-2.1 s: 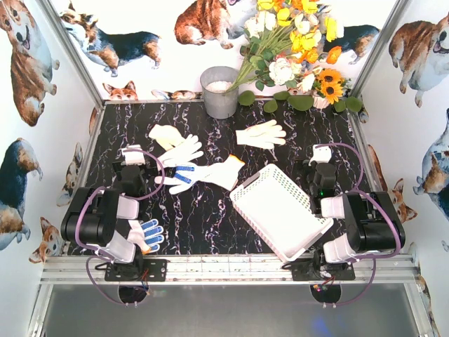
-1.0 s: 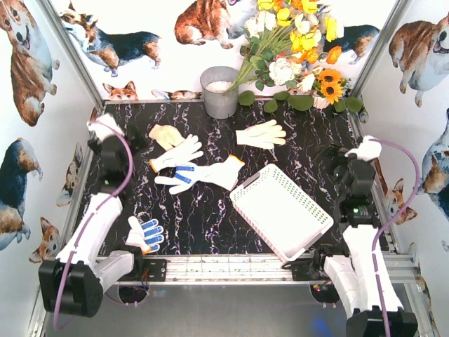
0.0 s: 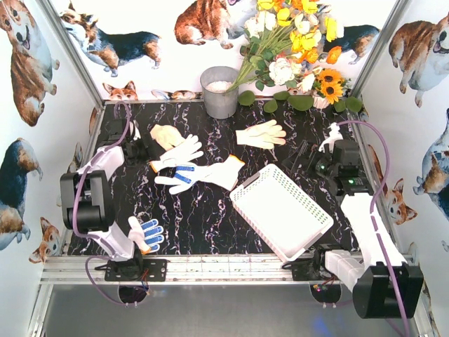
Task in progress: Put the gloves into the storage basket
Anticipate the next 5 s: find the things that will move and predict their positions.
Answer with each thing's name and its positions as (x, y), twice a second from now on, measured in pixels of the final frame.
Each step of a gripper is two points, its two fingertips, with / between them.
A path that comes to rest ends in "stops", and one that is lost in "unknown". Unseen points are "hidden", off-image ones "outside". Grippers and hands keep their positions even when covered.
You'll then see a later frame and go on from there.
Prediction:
white glove with yellow dotted palm: (180, 154) (180, 154) (171, 152) (158, 150) (193, 161) (218, 179) (224, 181) (229, 168) (229, 162) (223, 163) (216, 167)
robot's left gripper: (145, 165)/(160, 159) (153, 169)/(161, 165) (154, 165)/(154, 165) (143, 143)/(143, 143) (182, 145)/(182, 145) (210, 173)/(210, 173) (214, 171)/(214, 171) (215, 155)/(215, 155) (218, 147)/(218, 147) (215, 143)/(220, 147) (198, 144)/(206, 152)
robot's right gripper: (283, 161)/(301, 166) (277, 159)/(294, 162) (277, 160)/(294, 164) (268, 155)/(283, 159) (236, 157)/(247, 157) (222, 164)/(226, 153) (213, 179)/(215, 164) (208, 180)/(219, 159) (214, 164)/(232, 145) (219, 155)/(219, 155) (217, 155)/(217, 155)

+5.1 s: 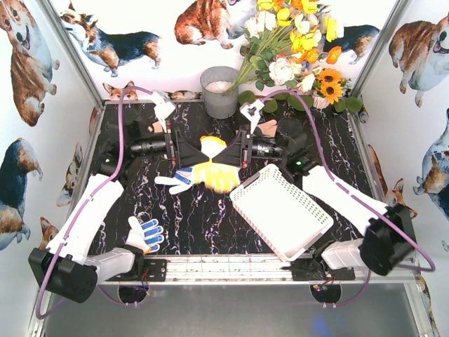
white glove with yellow dotted palm: (214, 168) (214, 172) (201, 169) (196, 180) (201, 204) (203, 213) (200, 220) stops
robot's left gripper: (203, 149)/(209, 158) (211, 152)/(211, 154) (206, 155)/(206, 155) (201, 160)/(201, 160) (212, 207)/(212, 207) (214, 233)/(214, 233) (200, 213)/(206, 213) (187, 206)/(193, 204) (182, 203)/(188, 201) (186, 202)/(186, 201) (179, 208)/(179, 208)
robot's right gripper: (212, 159)/(212, 159) (211, 167)/(211, 167) (214, 171)/(218, 164) (222, 166)/(232, 156) (222, 167)/(232, 158) (218, 184)/(231, 177) (221, 209)/(231, 206) (213, 219)/(221, 216) (211, 219)/(219, 217) (213, 220)/(219, 218) (213, 220)/(216, 218)

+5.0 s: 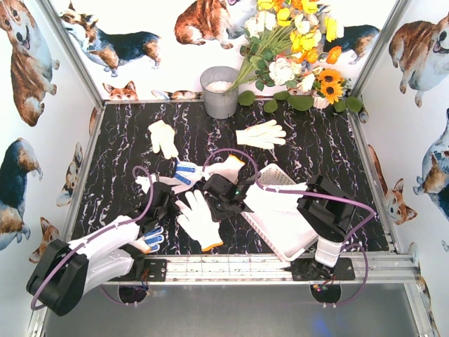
white glove with yellow dotted palm: (221, 173) (221, 173) (221, 173) (221, 173) (220, 173) (220, 173) (218, 156) (211, 161) (212, 168) (211, 170) (206, 170)
robot's left gripper: (179, 208)/(179, 208) (172, 211)/(179, 207) (151, 171)/(173, 162) (131, 144)/(156, 141) (134, 151)/(159, 150) (136, 151)/(160, 150) (148, 145)/(171, 147) (192, 137)/(204, 148) (205, 149)/(210, 156) (208, 157)/(208, 157) (211, 160)/(211, 160)
robot's right gripper: (213, 220)/(215, 218) (210, 220)/(215, 218) (202, 182)/(215, 175) (222, 166)/(238, 162) (232, 169)/(248, 165) (235, 169)/(236, 168) (223, 143)/(223, 143) (213, 144)/(213, 144) (210, 156)/(210, 156) (217, 157)/(217, 157) (209, 164)/(217, 156)

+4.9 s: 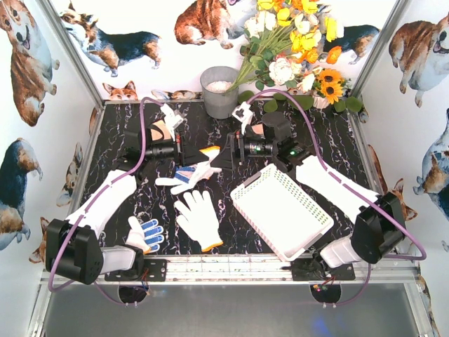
white glove with yellow dotted palm: (204, 166) (210, 179) (211, 177) (214, 178) (209, 176) (195, 169) (186, 177) (182, 174) (183, 176) (187, 188) (191, 199)
robot's left gripper: (209, 158)/(209, 158) (212, 164)/(212, 164) (211, 162)/(212, 165) (210, 159)/(211, 163) (209, 161)/(209, 161) (190, 150)/(190, 150) (180, 161)/(180, 161) (174, 150)/(174, 150) (178, 164)/(178, 164) (190, 180)/(190, 180) (193, 197)/(193, 197)
robot's right gripper: (211, 164)/(219, 156) (209, 165)/(214, 159) (212, 160)/(212, 160) (214, 163)/(214, 163) (213, 164)/(213, 164) (193, 154)/(194, 154) (183, 164)/(183, 164) (178, 155)/(178, 154) (183, 167)/(183, 167) (190, 181)/(190, 181) (192, 201)/(193, 201)

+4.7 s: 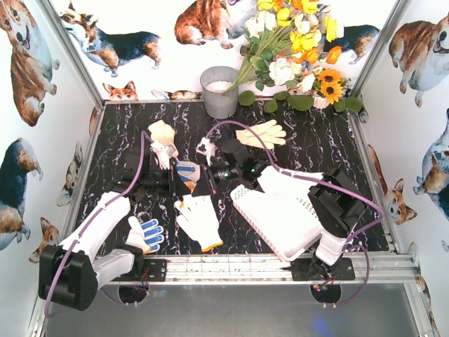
white glove with yellow dotted palm: (189, 195) (193, 203) (196, 212) (200, 219) (202, 221) (203, 222) (206, 224) stops
robot's left gripper: (192, 192)/(192, 192) (198, 205)/(198, 205) (203, 220)/(203, 220) (208, 226)/(208, 226) (210, 229)/(210, 229) (203, 225)/(213, 225) (202, 214)/(211, 214) (188, 201)/(195, 199) (188, 201)/(193, 199) (189, 203)/(193, 202) (191, 203)/(192, 203)
robot's right gripper: (192, 194)/(192, 194) (196, 208)/(197, 208) (200, 225)/(200, 225) (205, 231)/(205, 231) (208, 235)/(208, 234) (208, 236)/(213, 230) (208, 232)/(214, 226) (218, 228)/(225, 225) (220, 225)/(227, 223) (220, 228)/(227, 226) (221, 227)/(223, 226)

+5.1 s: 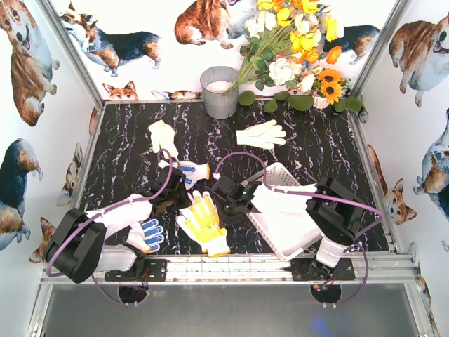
white glove with yellow dotted palm: (206, 224) (206, 224) (205, 223) (202, 222) (200, 221) stops
robot's left gripper: (191, 203)/(192, 203) (190, 201)/(190, 201) (185, 199)/(185, 199) (180, 198)/(180, 198) (178, 196)/(178, 196) (177, 196)/(177, 196) (178, 199)/(178, 199) (176, 199)/(180, 198) (180, 194)/(186, 192) (189, 195)/(193, 194) (192, 194)/(193, 193)
robot's right gripper: (221, 226)/(223, 226) (221, 225)/(222, 224) (221, 223)/(221, 223) (216, 219)/(216, 219) (213, 218)/(214, 218) (212, 219)/(213, 219) (213, 219)/(214, 219) (212, 218)/(214, 217) (208, 215)/(213, 213) (208, 219)/(211, 218) (209, 221)/(212, 220)

